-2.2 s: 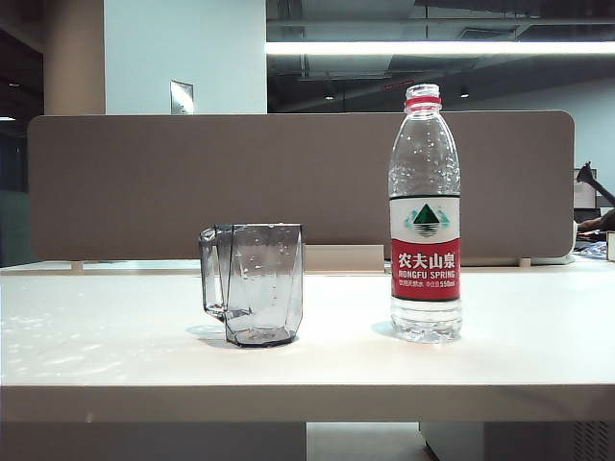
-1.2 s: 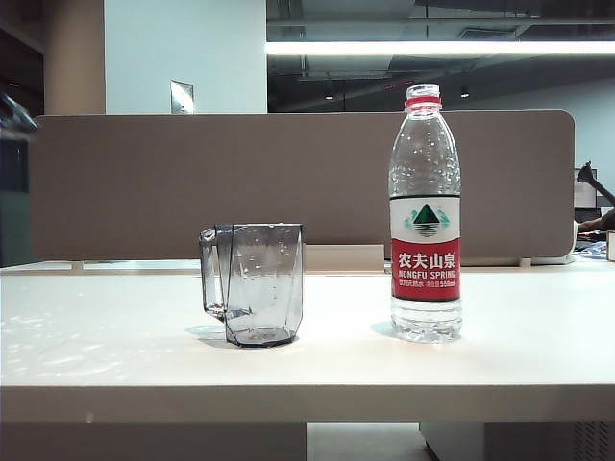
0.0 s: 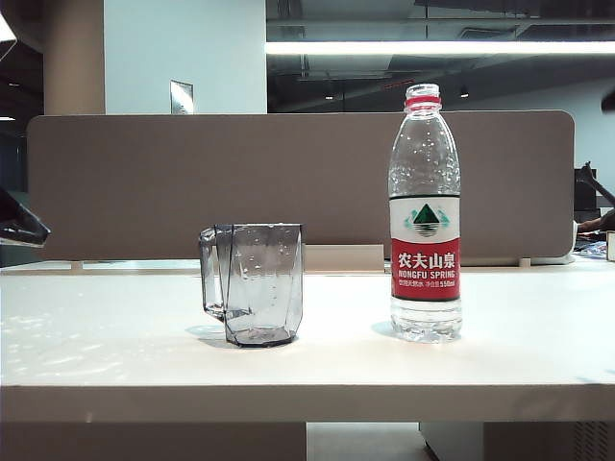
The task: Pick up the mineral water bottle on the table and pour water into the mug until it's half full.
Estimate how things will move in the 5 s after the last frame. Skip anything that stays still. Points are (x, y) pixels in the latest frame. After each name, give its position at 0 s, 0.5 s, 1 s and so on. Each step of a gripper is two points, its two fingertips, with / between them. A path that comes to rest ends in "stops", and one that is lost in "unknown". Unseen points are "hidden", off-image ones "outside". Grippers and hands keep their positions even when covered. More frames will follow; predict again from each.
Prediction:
clear water bottle with red label: (425, 217) (425, 217) (425, 217) (425, 217) (425, 217) (425, 217) (421, 217) (417, 217) (416, 217) (400, 193) (392, 168)
robot's left gripper: (45, 239)/(45, 239) (53, 221)/(53, 221) (78, 141)/(78, 141) (74, 161)/(74, 161) stops
robot's right gripper: (613, 94)/outside (550, 118)/(579, 131) (531, 166)/(576, 173) (479, 215)/(559, 222) (396, 229)/(477, 238) (399, 224)/(476, 233) (371, 258)/(444, 266) (381, 258)/(437, 265) (388, 260)/(430, 260) (392, 236)/(430, 223) (392, 213)/(419, 186)

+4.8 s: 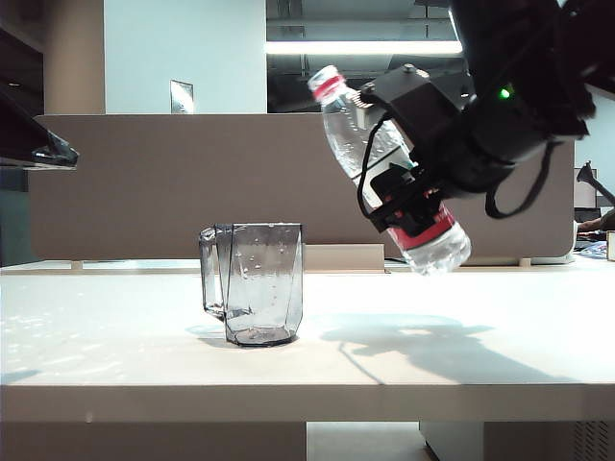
clear water bottle with red label: (387, 175) (398, 159) (403, 160) (405, 169) (407, 174) (406, 169) (404, 159) (404, 153) (412, 146) (418, 142) (418, 142)
robot's right gripper: (384, 220)/(416, 199) (413, 197)/(434, 164) (427, 198)/(435, 159) (435, 203)/(436, 162) (439, 203)/(434, 162) (437, 196)/(432, 154) (436, 189)/(431, 147) (435, 178)/(431, 136) (443, 172)/(440, 129) (447, 168)/(445, 126) (448, 168)/(444, 126)

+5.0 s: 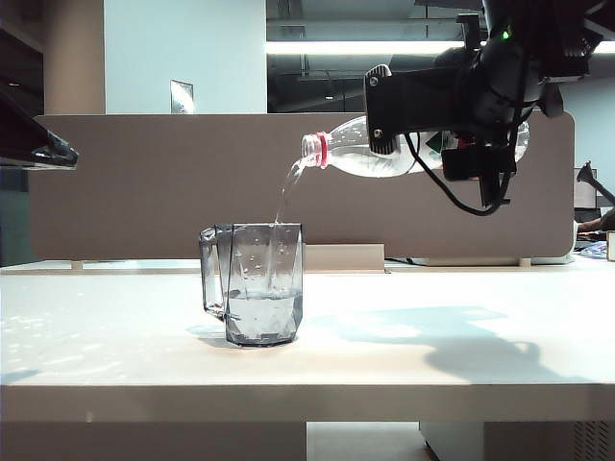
clear water bottle with red label: (418, 142) (412, 139) (406, 132) (394, 128) (373, 120) (388, 177) (370, 217) stops
robot's right gripper: (448, 168)/(444, 126) (443, 165)/(437, 123) (438, 159)/(432, 116) (424, 159)/(425, 116) (362, 162)/(397, 149) (359, 220)/(399, 226) (341, 256)/(378, 260) (329, 264)/(397, 270) (352, 259)/(426, 266) (461, 207)/(462, 207) (482, 200)/(483, 201)

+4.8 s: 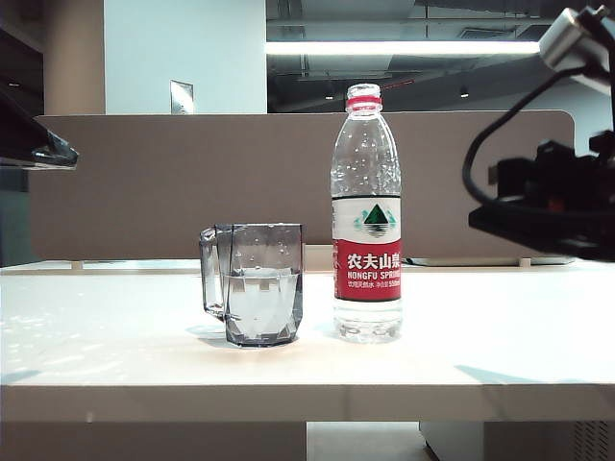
robot's left gripper: (75, 161)/(75, 161) (74, 161)/(74, 161) (74, 161)/(74, 161) (74, 161)/(74, 161) (74, 161)/(74, 161) (75, 161)/(75, 161) (75, 161)/(75, 161) (60, 127)/(60, 127) outside outside outside
robot's right gripper: (473, 217)/(473, 217) (535, 265)/(535, 265) outside outside outside outside stops

